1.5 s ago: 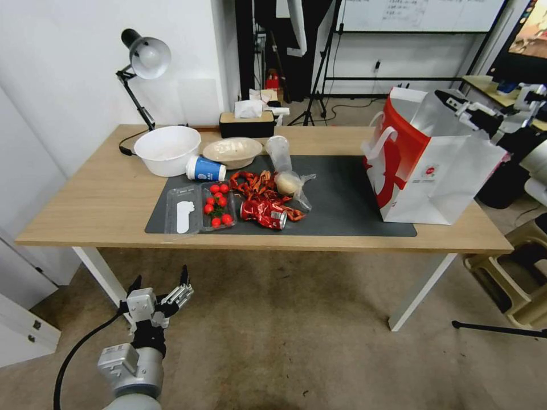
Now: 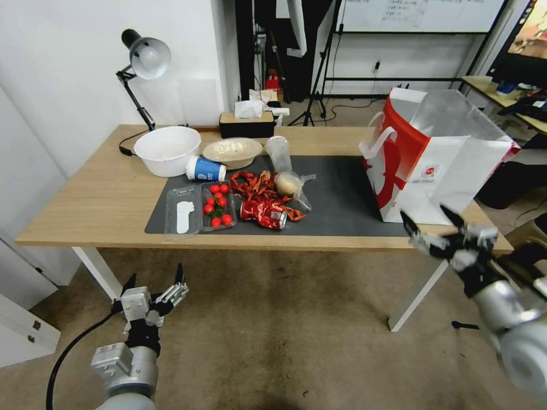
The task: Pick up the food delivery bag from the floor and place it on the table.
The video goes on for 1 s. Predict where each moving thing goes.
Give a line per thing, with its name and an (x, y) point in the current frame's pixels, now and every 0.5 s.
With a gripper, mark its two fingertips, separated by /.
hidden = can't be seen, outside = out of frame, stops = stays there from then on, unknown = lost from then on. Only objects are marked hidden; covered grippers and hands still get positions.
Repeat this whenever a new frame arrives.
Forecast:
robot's right gripper: (442, 209)/(403, 215) (445, 246)/(406, 247) (445, 257)/(407, 255)

